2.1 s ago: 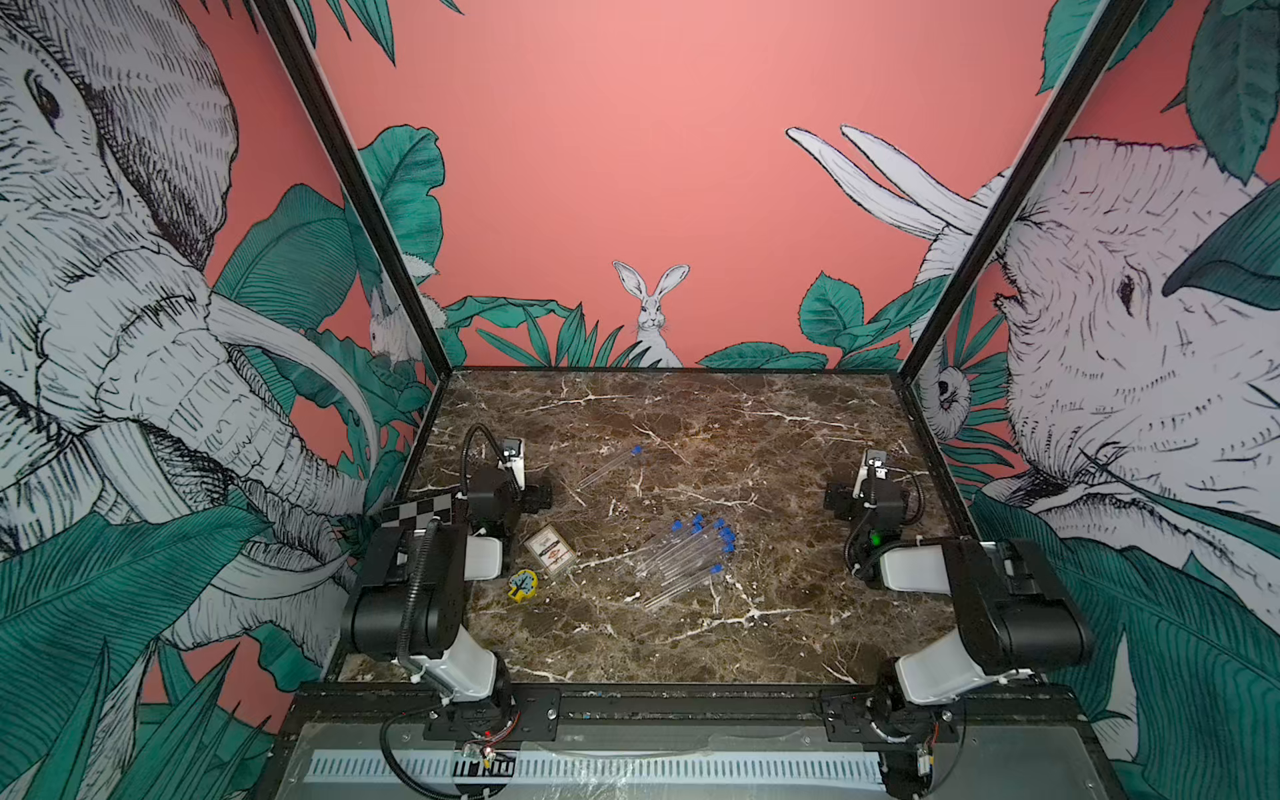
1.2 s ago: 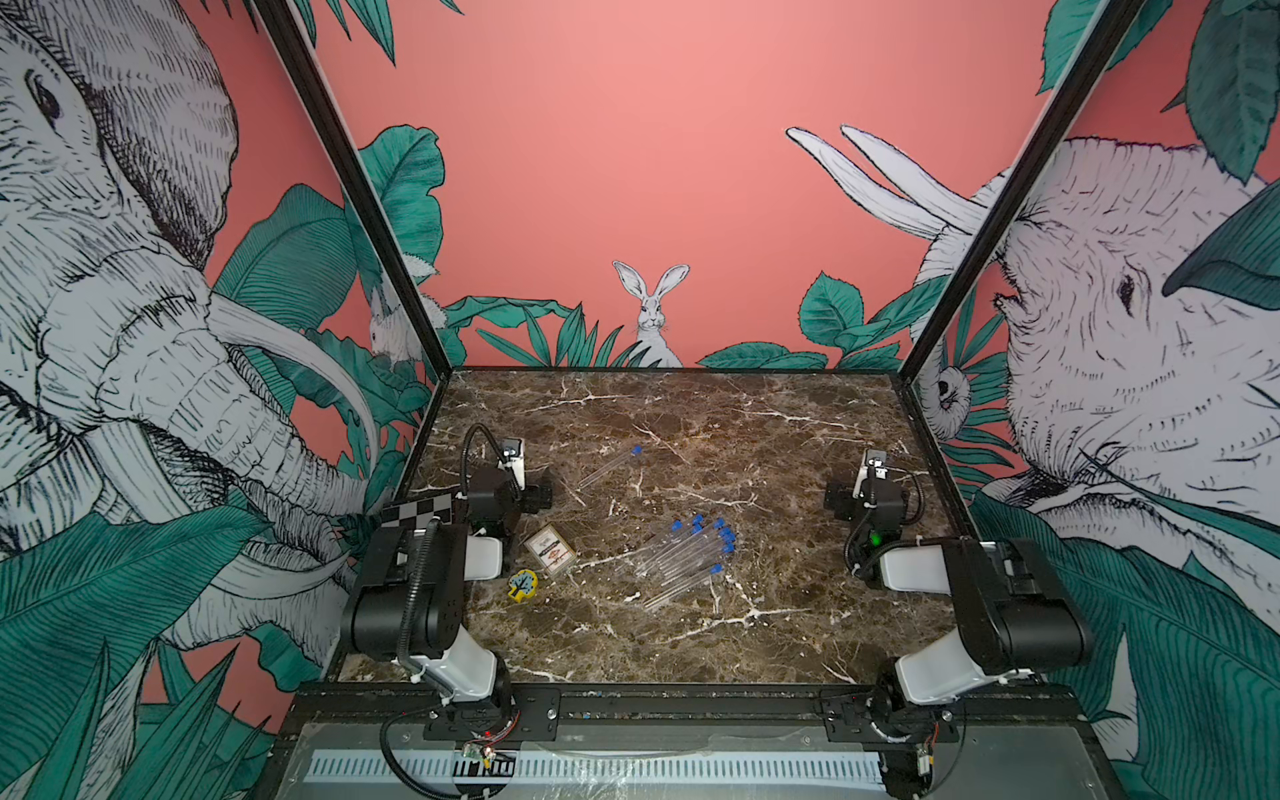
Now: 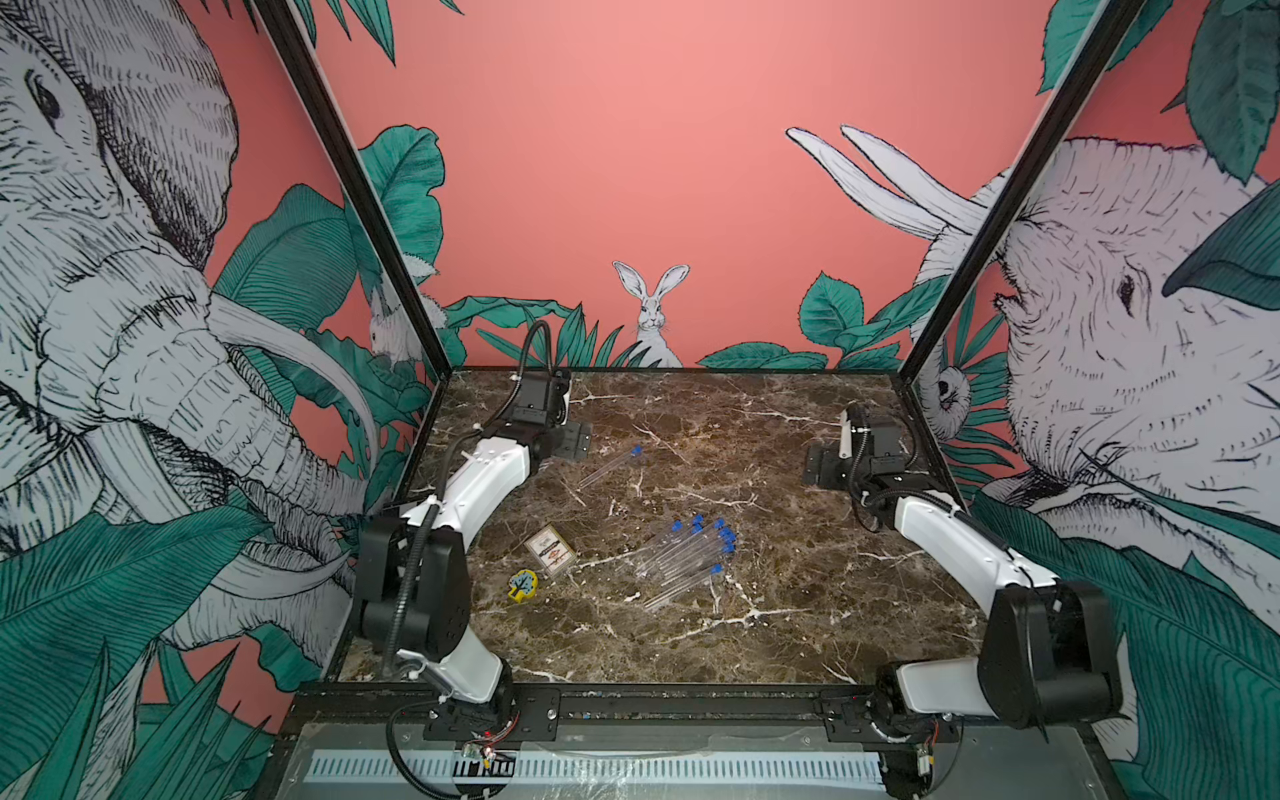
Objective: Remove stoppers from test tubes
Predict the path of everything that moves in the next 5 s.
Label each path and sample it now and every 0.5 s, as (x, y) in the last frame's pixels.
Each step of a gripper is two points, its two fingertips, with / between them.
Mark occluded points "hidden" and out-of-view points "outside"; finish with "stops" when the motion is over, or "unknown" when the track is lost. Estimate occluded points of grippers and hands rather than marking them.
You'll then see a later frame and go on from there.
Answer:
clear test tube: (604, 474) (604, 474) (604, 474) (604, 474) (604, 474) (604, 474) (606, 476) (622, 481) (647, 492) (660, 498) (664, 501)
blue stopper: (634, 454) hidden hidden hidden hidden hidden hidden (650, 450) (669, 458) (679, 461) (683, 463)
left gripper: (586, 438)/(582, 456) (598, 444)/(600, 460) (611, 450)/(617, 464) (618, 455)/(627, 466) (617, 457)/(626, 467) (616, 460)/(624, 468) (618, 463)/(624, 470) (628, 469)/(634, 473) (649, 480)/(655, 484) (662, 485)/(668, 489) (667, 487)/(673, 491)
right gripper: (808, 458)/(806, 476) (790, 459)/(788, 476) (771, 460)/(769, 476) (760, 460)/(759, 476) (761, 461)/(760, 476) (762, 462)/(762, 476) (754, 460)/(754, 474) (730, 460)/(731, 471) (698, 455)/(700, 465) (684, 455)/(686, 465) (681, 456)/(683, 466)

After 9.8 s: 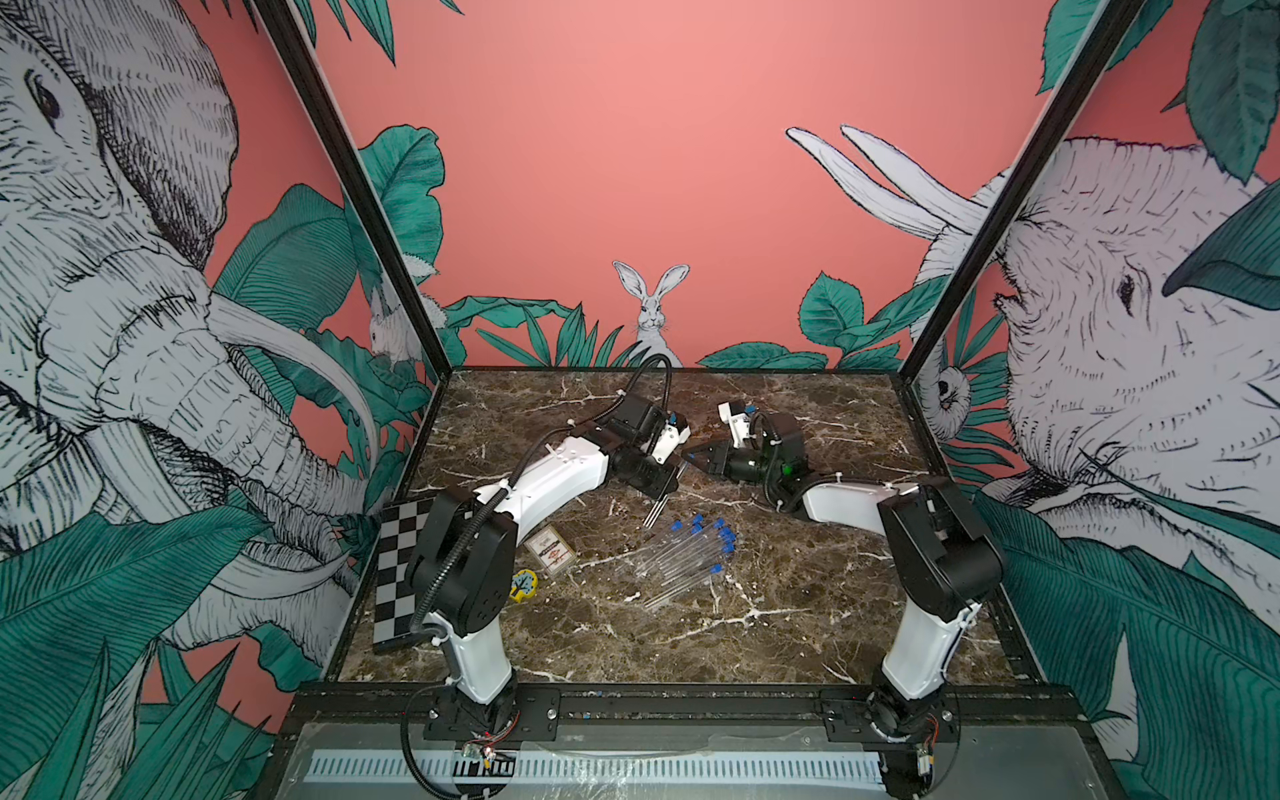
clear test tube: (666, 494) (668, 492) (670, 492) (672, 492) (673, 491) (674, 490) (665, 497) (648, 500) (617, 473) (605, 476) (602, 478)
blue stopper: (686, 458) (690, 456) (692, 456) (696, 456) (696, 455) (697, 453) (703, 442) (715, 439) (733, 446) (745, 459) hidden
left gripper: (668, 484)/(674, 488) (670, 482)/(676, 486) (672, 482)/(678, 486) (674, 482)/(680, 486) (675, 481)/(681, 485) (676, 480)/(682, 484) (667, 487)/(673, 491) (650, 490)/(656, 494) (624, 461)/(630, 465) (616, 465)/(622, 469) (614, 468)/(624, 476)
right gripper: (684, 452)/(686, 460) (688, 452)/(690, 460) (690, 452)/(692, 460) (694, 452)/(696, 460) (694, 451)/(696, 459) (695, 449)/(697, 457) (700, 438)/(702, 446) (711, 435)/(713, 443) (730, 442)/(732, 450) (743, 455)/(745, 463) (757, 469)/(759, 477)

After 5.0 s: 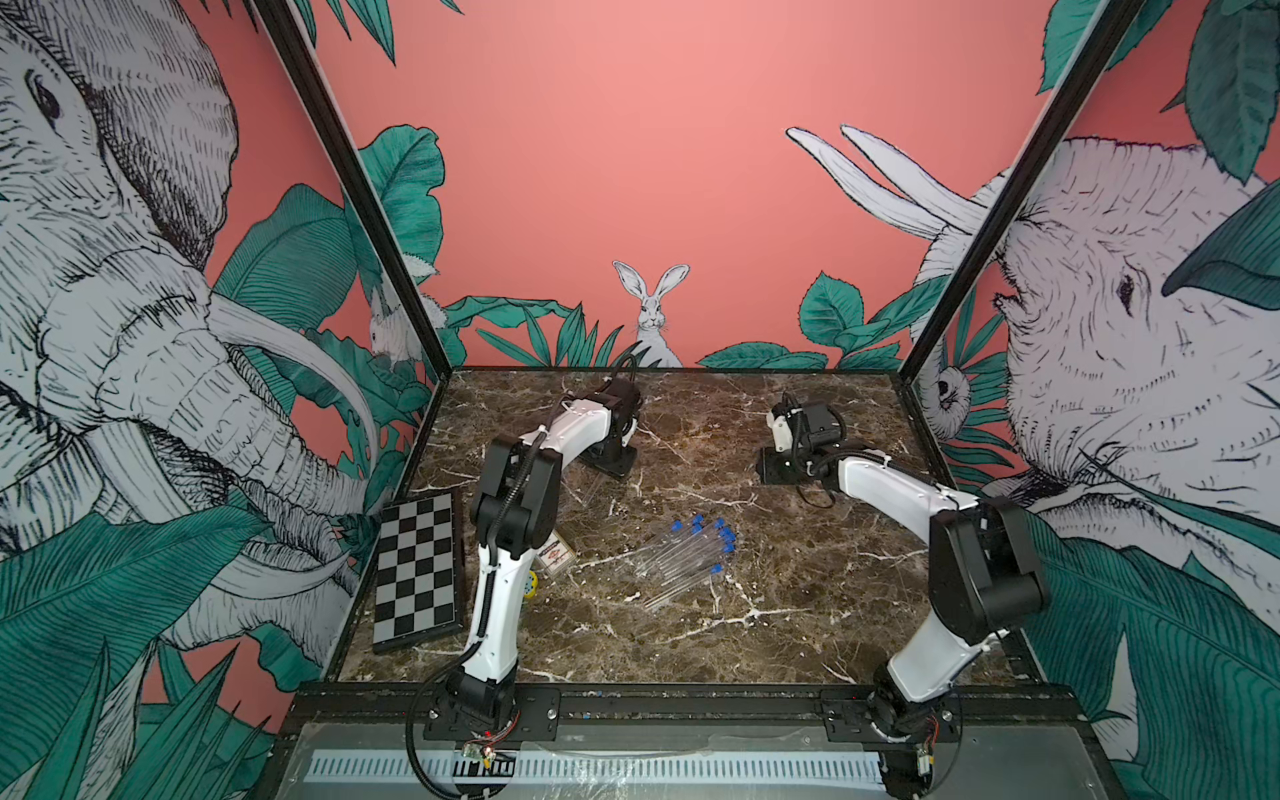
clear test tube: (646, 546) (646, 546) (646, 546) (646, 546) (646, 546) (646, 546) (646, 546) (646, 545) (645, 537) (644, 529) (658, 512)
blue stopper: (676, 528) (676, 528) (676, 528) (676, 528) (676, 528) (676, 528) (676, 528) hidden hidden hidden (686, 474)
left gripper: (614, 468)/(624, 476) (614, 464)/(626, 472) (622, 474)/(634, 482) (638, 494)/(650, 502) (647, 507)/(659, 515) (654, 519)/(666, 527) (652, 528)/(664, 536) (650, 534)/(660, 541) (651, 526)/(659, 532) (652, 519)/(658, 523) (663, 502)/(669, 506)
right gripper: (758, 470)/(760, 478) (762, 480)/(766, 488) (762, 480)/(770, 492) (764, 480)/(770, 492) (747, 487)/(752, 501) (734, 488)/(738, 504) (732, 486)/(736, 502) (732, 486)/(736, 502) (728, 484)/(732, 499) (723, 483)/(727, 497) (711, 471)/(714, 484)

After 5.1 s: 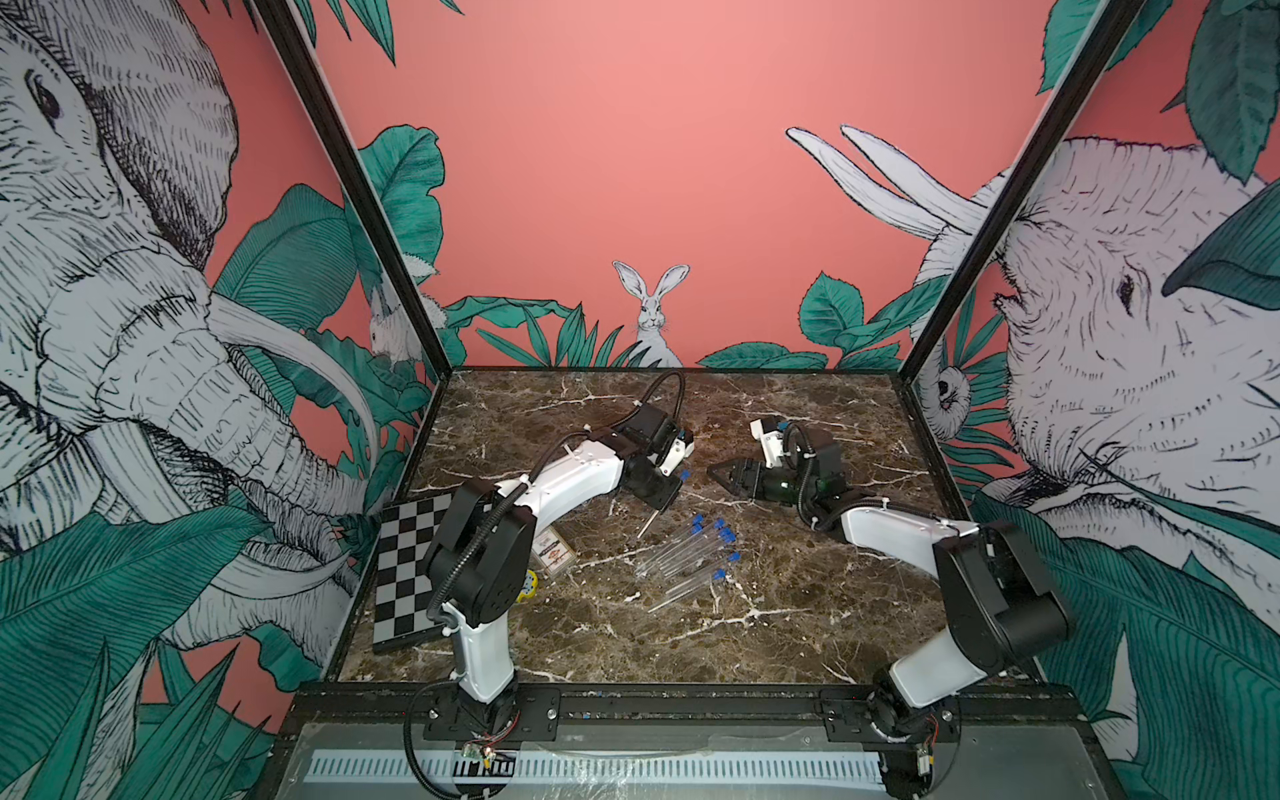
clear test tube: (662, 508) (668, 502) (671, 500) (672, 500) (672, 500) (670, 504) (670, 503) (671, 501) (670, 501) (654, 502) (645, 488)
blue stopper: (686, 474) (690, 470) (694, 467) (696, 466) (696, 466) (696, 468) (696, 466) (696, 463) (697, 461) (707, 456) (717, 461)
left gripper: (666, 498)/(672, 502) (669, 495)/(675, 499) (671, 494)/(677, 498) (672, 494)/(678, 498) (672, 494)/(678, 498) (670, 498)/(676, 502) (672, 497)/(678, 501) (672, 496)/(678, 500) (670, 497)/(676, 501) (655, 495)/(661, 499) (648, 479)/(654, 483)

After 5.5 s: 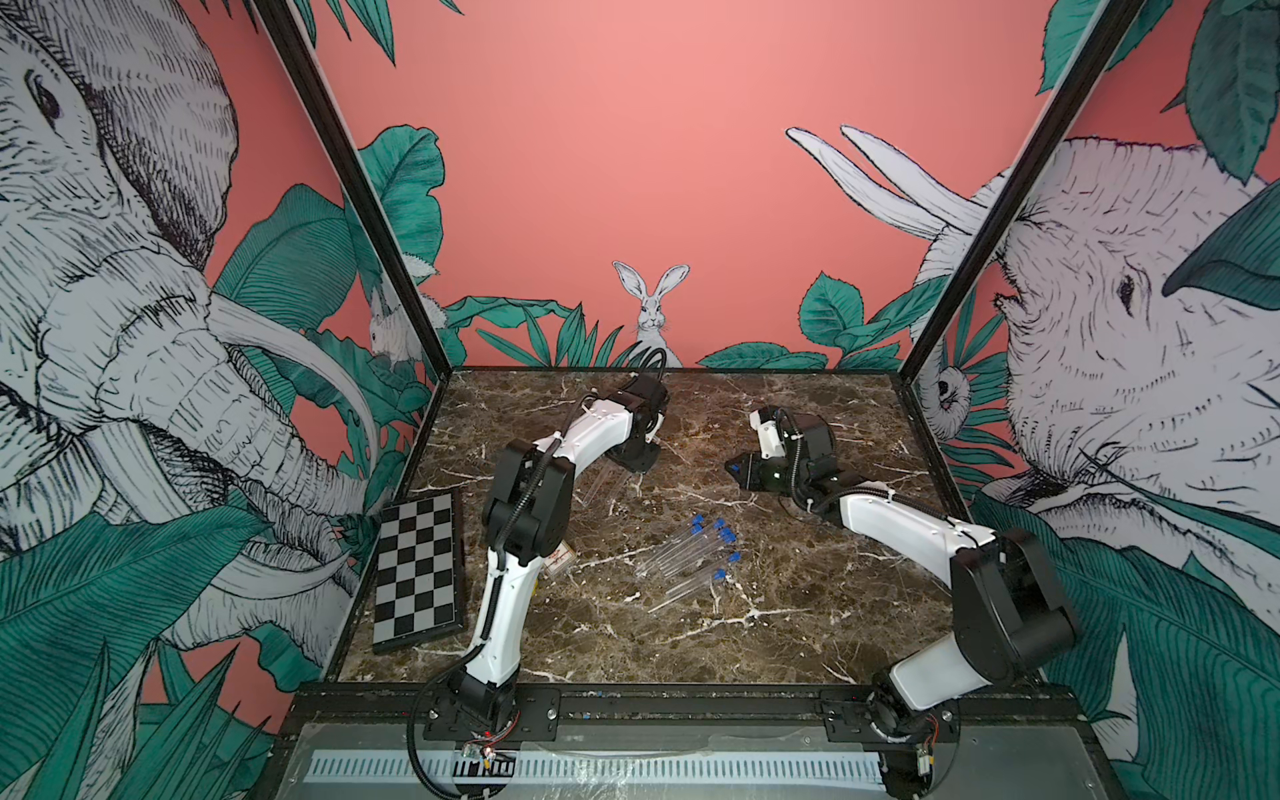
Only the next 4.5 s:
blue stopper: (726, 466) (739, 466) (770, 468) hidden hidden (808, 530) (795, 535) stops
left gripper: (642, 464)/(648, 468) (638, 470)/(644, 474) (636, 472)/(646, 480) (639, 471)/(651, 479) (645, 477)/(657, 485) (645, 481)/(657, 489) (650, 503)/(662, 511) (663, 522)/(675, 530) (666, 528)/(678, 536) (668, 533)/(678, 541)
right gripper: (724, 462)/(726, 470) (737, 462)/(739, 470) (768, 464)/(770, 472) (784, 487)/(787, 496) (785, 492)/(789, 504) (780, 486)/(784, 501) (763, 482)/(765, 498) (747, 487)/(749, 501) stops

